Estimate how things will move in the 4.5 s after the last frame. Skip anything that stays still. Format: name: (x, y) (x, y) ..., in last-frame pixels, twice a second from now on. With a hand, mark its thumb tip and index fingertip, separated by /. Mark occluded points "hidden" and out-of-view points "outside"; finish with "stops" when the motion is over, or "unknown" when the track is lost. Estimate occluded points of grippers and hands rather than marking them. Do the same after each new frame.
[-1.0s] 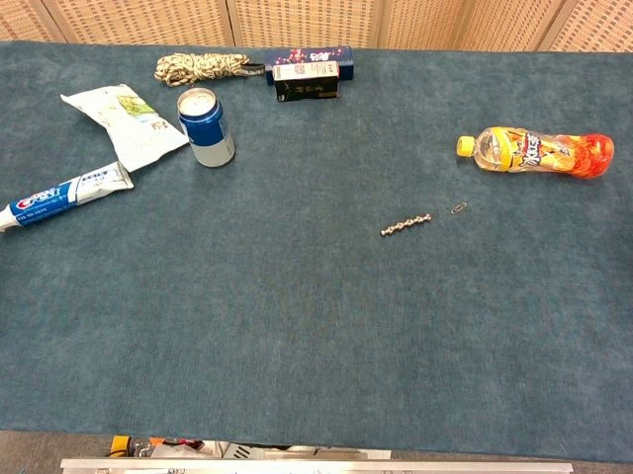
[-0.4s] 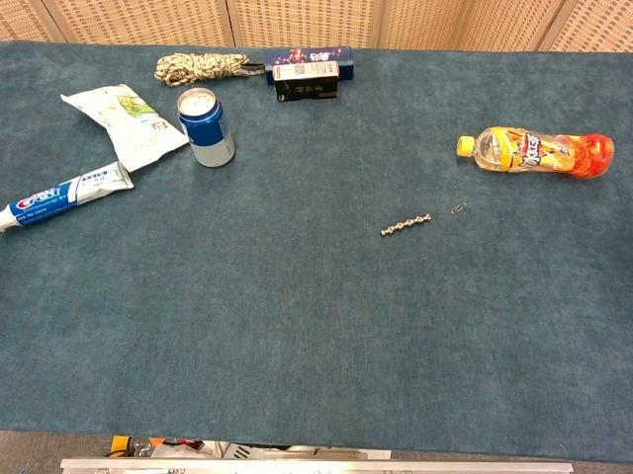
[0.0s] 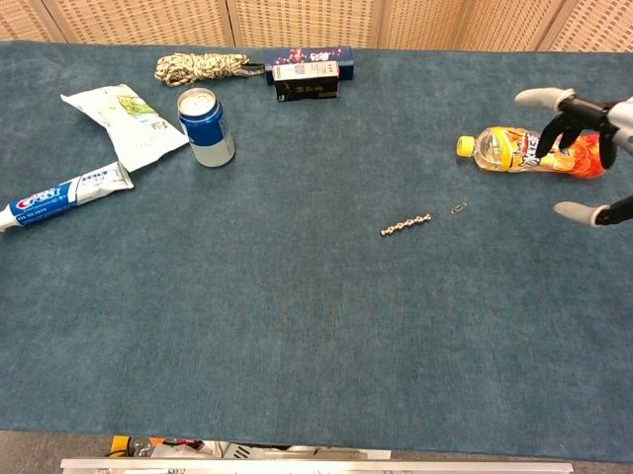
small chain of silver beads: (405, 225) (405, 225) (405, 225) (405, 225) (405, 225) (405, 225) (405, 224) (404, 221) (411, 210) (421, 184)
five-fingered robot hand: (557, 207)/(517, 99) (466, 223)/(446, 195) (431, 225)/(415, 204) (409, 230)/(393, 212) (398, 237)/(384, 221) (393, 239)/(383, 225) (390, 239)/(383, 227) (389, 233)/(383, 224) (396, 218)/(390, 208) (418, 183)/(413, 171)

